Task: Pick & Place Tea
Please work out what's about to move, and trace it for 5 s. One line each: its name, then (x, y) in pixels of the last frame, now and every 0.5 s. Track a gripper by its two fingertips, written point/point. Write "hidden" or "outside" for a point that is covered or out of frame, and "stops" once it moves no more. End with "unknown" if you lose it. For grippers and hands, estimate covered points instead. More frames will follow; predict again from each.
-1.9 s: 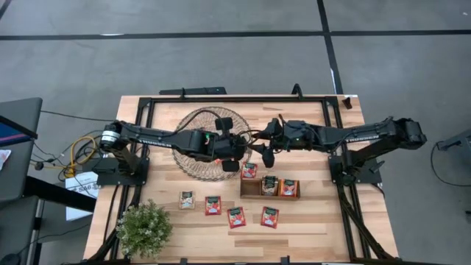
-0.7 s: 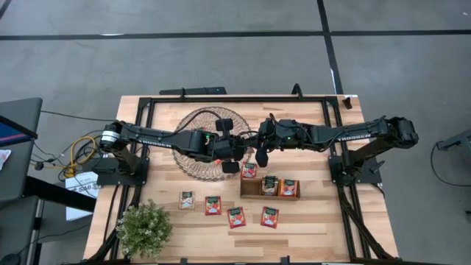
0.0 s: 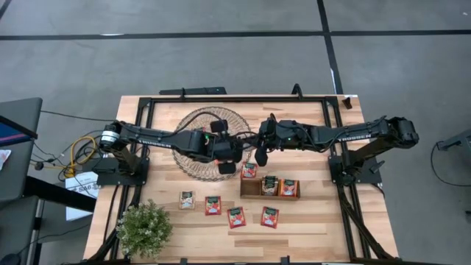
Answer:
beige tea bag: (247, 144) (261, 138) (266, 156) (271, 173) (272, 183) (269, 184) stops
robot's left gripper: (234, 141)/(235, 145) (208, 137)/(211, 145) (211, 140)/(214, 147) (209, 141)/(212, 148) (210, 141)/(213, 147) (211, 141)/(214, 148) stops
robot's right gripper: (244, 139)/(244, 139) (259, 135)/(259, 135) (276, 161)/(276, 161) (277, 175)/(277, 175) (279, 181)/(279, 181) (276, 184)/(276, 184) (266, 179)/(266, 179) (267, 178)/(267, 178) (264, 178)/(265, 177) (264, 178)/(266, 176) (268, 171)/(269, 170)

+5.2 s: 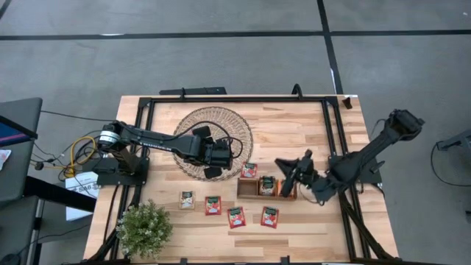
beige tea bag: (187, 199) (187, 199) (187, 199) (187, 199) (187, 199) (187, 199) hidden hidden (188, 198) (211, 179) (234, 160)
robot's left gripper: (213, 146)/(215, 153) (213, 146)/(215, 153) (195, 160)/(197, 167) (193, 182)/(194, 189) (186, 190)/(187, 197) (189, 190)/(190, 197) (185, 190)/(186, 197) (188, 192)/(188, 196) (189, 193)/(189, 193) (195, 188)/(195, 188) (226, 153)/(226, 153)
robot's right gripper: (274, 160)/(275, 159) (294, 146)/(294, 145) (301, 156)/(301, 156) (301, 156)/(301, 156) (301, 156)/(301, 156) (300, 156)/(301, 156) (300, 156)/(301, 156) (300, 156)/(301, 156) (300, 156)/(301, 156) (300, 156)/(300, 156) (293, 156)/(293, 154)

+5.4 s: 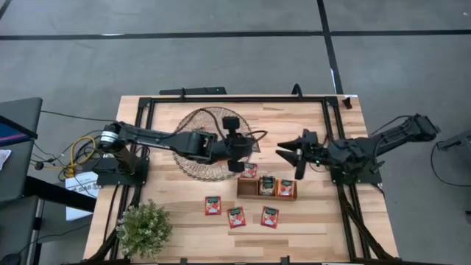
beige tea bag: (252, 145) (254, 146) (255, 147) (255, 147) (256, 146) (258, 144) (264, 153) (273, 168) (270, 183) stops
robot's left gripper: (249, 138)/(249, 138) (254, 141)/(254, 141) (253, 138)/(253, 138) (252, 139)/(252, 139) (252, 139)/(252, 139) (250, 136)/(250, 136) (236, 125)/(237, 132) (219, 135)/(221, 143) (222, 141)/(224, 149) (222, 147)/(224, 155) (222, 147)/(224, 155)
robot's right gripper: (276, 151)/(277, 145) (261, 144)/(263, 137) (251, 145)/(253, 138) (252, 143)/(253, 138) (253, 140)/(253, 140) (253, 138)/(253, 138) (255, 138)/(255, 138) (273, 161)/(273, 161) (269, 184)/(269, 184) (268, 184)/(268, 184) (268, 180)/(268, 180)

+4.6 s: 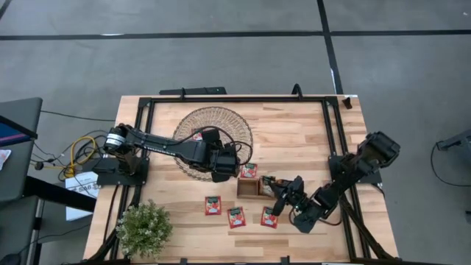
robot's left gripper: (222, 147)/(224, 155) (222, 147)/(224, 155) (222, 147)/(224, 155) (222, 147)/(224, 155) (222, 147)/(224, 155) (223, 152)/(224, 160) (229, 147)/(231, 155) (225, 131)/(228, 138) (217, 137)/(221, 143) (216, 144)/(220, 151) (216, 146)/(219, 152)
robot's right gripper: (268, 183)/(268, 183) (268, 179)/(268, 179) (267, 178)/(267, 178) (266, 179)/(268, 176) (266, 178)/(269, 175) (276, 164)/(278, 161) (299, 150)/(299, 149) (308, 151)/(308, 151) stops

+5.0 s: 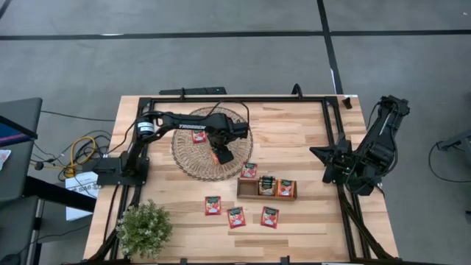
orange tea bag: (219, 155) (219, 154) (218, 153) (220, 151) (228, 145) (263, 145) (274, 151) stops
robot's left gripper: (216, 146)/(219, 152) (217, 145)/(220, 151) (217, 147)/(219, 152) (218, 149)/(218, 149) (224, 139)/(224, 139) (272, 138)/(272, 138) (278, 141)/(278, 141) (277, 143)/(277, 143) (271, 141)/(271, 141) stops
robot's right gripper: (309, 149)/(309, 149) (309, 149)/(309, 149) (309, 149)/(309, 149) (309, 149)/(309, 149) (309, 150)/(309, 150) (302, 153)/(302, 152) (290, 149)/(292, 143) (279, 147)/(282, 142) (275, 147)/(278, 142) (270, 149)/(273, 144) (269, 146)/(272, 142)

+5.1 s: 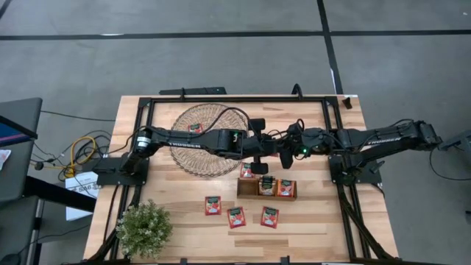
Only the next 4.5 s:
orange tea bag: (272, 150) (274, 149) (279, 155) (284, 171) (286, 182) (286, 183) (286, 184) stops
robot's left gripper: (271, 144)/(271, 144) (271, 142)/(271, 143) (251, 132)/(252, 137) (234, 126)/(236, 131) stops
robot's right gripper: (270, 146)/(271, 143) (273, 143)/(273, 143) (277, 149)/(277, 149) (289, 172)/(289, 172) (287, 183)/(287, 183) (288, 184)/(288, 184) (288, 183)/(288, 183) (288, 183)/(288, 183) (286, 183)/(289, 180) (289, 183)/(291, 180)

